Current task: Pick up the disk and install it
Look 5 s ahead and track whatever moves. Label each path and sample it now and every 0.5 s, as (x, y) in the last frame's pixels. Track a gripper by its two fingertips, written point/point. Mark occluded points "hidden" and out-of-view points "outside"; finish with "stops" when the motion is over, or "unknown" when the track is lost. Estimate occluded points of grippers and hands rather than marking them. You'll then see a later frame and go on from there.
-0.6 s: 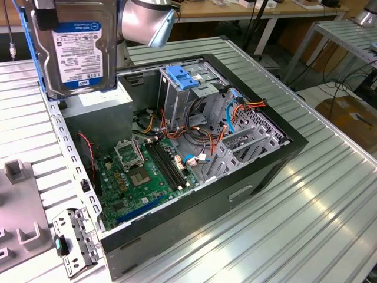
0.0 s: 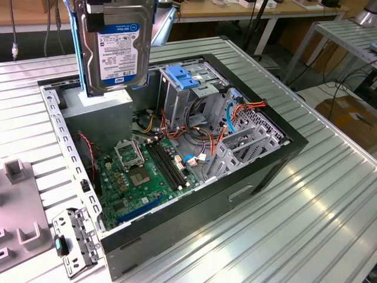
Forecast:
hard disk in blue caddy: (113, 43) (118, 43) (121, 44) (121, 45) (122, 45) (123, 46) (124, 47) (125, 48) (126, 49) (127, 50) (129, 51)
gripper: (91, 21)/(97, 32) (96, 23)/(103, 33) (98, 23)/(105, 33) (99, 23)/(106, 34) (100, 24)/(107, 35) (101, 25)/(108, 36) (102, 26)/(109, 37) (102, 27)/(109, 38) (103, 28)/(110, 39) stops

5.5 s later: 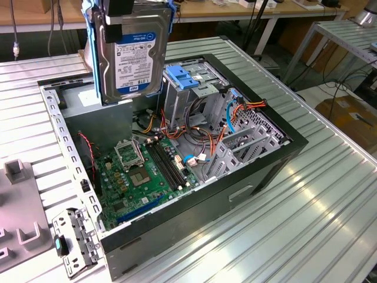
hard disk in blue caddy: (131, 52) (137, 52) (142, 52) (143, 53) (144, 54) (147, 57) (150, 61) (153, 64) (162, 70) (179, 71) (194, 70)
gripper: (108, 31)/(115, 42) (116, 30)/(124, 41) (120, 31)/(128, 42) (121, 32)/(129, 43) (122, 32)/(130, 43) (122, 32)/(130, 44) (122, 33)/(130, 44) (129, 41)/(137, 53) (138, 50)/(147, 62) (159, 50)/(168, 62) (179, 49)/(189, 61)

